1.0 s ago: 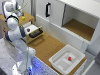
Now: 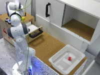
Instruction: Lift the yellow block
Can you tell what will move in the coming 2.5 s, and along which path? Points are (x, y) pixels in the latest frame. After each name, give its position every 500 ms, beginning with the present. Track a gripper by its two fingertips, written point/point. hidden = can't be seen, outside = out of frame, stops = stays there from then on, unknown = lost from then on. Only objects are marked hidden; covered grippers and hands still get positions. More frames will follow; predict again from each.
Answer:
gripper: (20, 15)/(14, 14) (23, 13)/(17, 14) (25, 13)/(20, 15) (26, 15)/(21, 16) (25, 15)/(20, 17) (25, 16)/(21, 17)

